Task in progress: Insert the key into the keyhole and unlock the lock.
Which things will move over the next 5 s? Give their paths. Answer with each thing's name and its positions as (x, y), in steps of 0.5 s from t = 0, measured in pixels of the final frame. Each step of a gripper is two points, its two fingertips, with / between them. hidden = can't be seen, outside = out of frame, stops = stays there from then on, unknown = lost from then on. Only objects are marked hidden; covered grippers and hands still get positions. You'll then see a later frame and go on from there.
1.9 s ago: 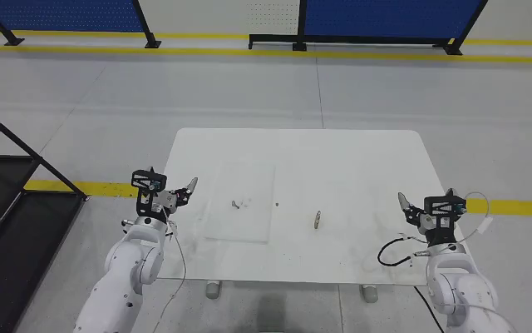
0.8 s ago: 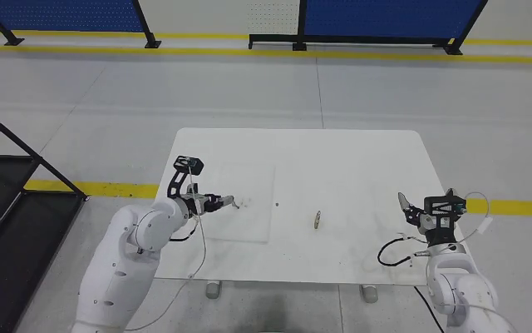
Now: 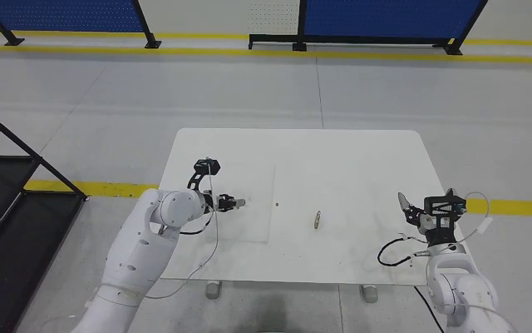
small silver key: (235, 205) (235, 205) (235, 205) (235, 205) (235, 205) (232, 208) (224, 215) (215, 223) (206, 221) (202, 218) (202, 217)
robot's left gripper: (211, 198)/(248, 202) (224, 197)/(248, 201) (230, 199)/(244, 201) (234, 200)/(241, 201) (237, 202)/(238, 202) (237, 200)/(237, 200) (236, 203)/(237, 203) (220, 219)/(220, 219) (204, 216)/(204, 216) stops
robot's right gripper: (394, 195)/(450, 192) (394, 195)/(450, 192) (394, 195)/(450, 192) (394, 195)/(450, 192) (394, 195)/(450, 192) (394, 195)/(450, 192) (394, 195)/(450, 192) (394, 195)/(450, 192) (394, 195)/(450, 192) (394, 195)/(450, 192) (349, 213)/(395, 201)

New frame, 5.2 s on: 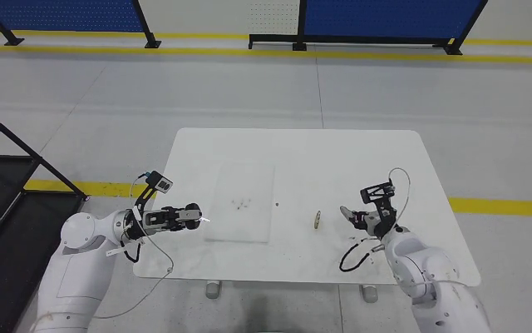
robot's right gripper: (337, 211)/(381, 198) (315, 211)/(358, 199) (308, 212)/(350, 202) (301, 219)/(343, 209) (295, 220)/(337, 212) (295, 223)/(337, 217) (299, 222)/(330, 219) (305, 223)/(323, 221) (307, 223)/(320, 222) (310, 222)/(317, 221) (309, 213)/(310, 213)

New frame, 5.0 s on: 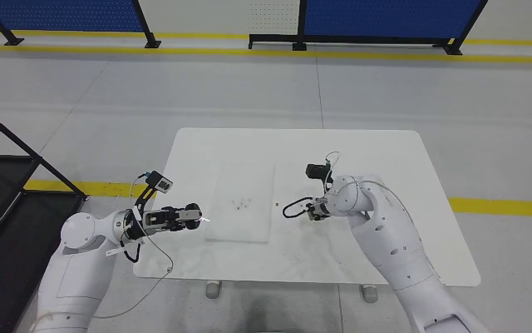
small silver key: (202, 217) (202, 217) (202, 217) (202, 217) (205, 219) (214, 224) (237, 227) (248, 220) (256, 210) (260, 209) (263, 210)
brass padlock: (312, 212) (303, 209) (299, 199) (297, 203) (296, 205) stops
robot's left gripper: (202, 213)/(202, 213) (202, 213)/(202, 213) (202, 213)/(202, 213) (202, 213)/(202, 213) (202, 213)/(202, 213) (207, 214)/(206, 214) (239, 227)/(239, 227) (253, 208)/(253, 208) (255, 206)/(255, 206) (261, 202)/(261, 202) (259, 203)/(259, 203)
robot's right gripper: (309, 213)/(310, 213) (297, 210)/(298, 210) (294, 198)/(294, 199) (294, 199)/(294, 200) (292, 205)/(291, 206) (291, 206)/(290, 207) (291, 206)/(290, 207) (291, 206)/(290, 207) (291, 206)/(290, 207) (291, 206)/(290, 207) (288, 209)/(288, 210)

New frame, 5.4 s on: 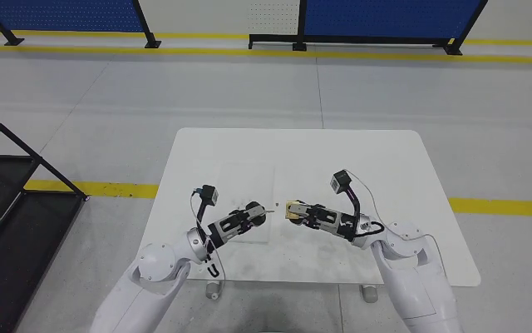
small silver key: (266, 211) (273, 212) (276, 211) (278, 210) (275, 209) (267, 205) (262, 205) (260, 209) stops
robot's left gripper: (265, 207)/(265, 207) (272, 209)/(272, 208) (275, 206)/(275, 206) (276, 206)/(276, 206) (277, 205)/(277, 205) (263, 200)/(263, 200) (258, 199)/(258, 199) (261, 209)/(261, 209) (263, 212)/(263, 212) (262, 206)/(262, 206) (262, 217)/(262, 217)

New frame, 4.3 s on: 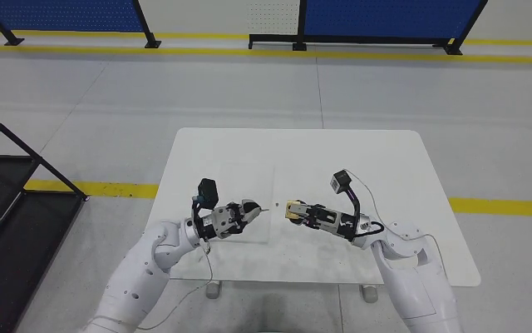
robot's left gripper: (262, 208)/(262, 208) (263, 211)/(263, 212) (261, 218)/(261, 219) (261, 217)/(261, 218) (258, 214)/(258, 215) (256, 212)/(256, 212) (258, 213)/(258, 213) (262, 224)/(262, 224) (263, 226)/(263, 226) stops

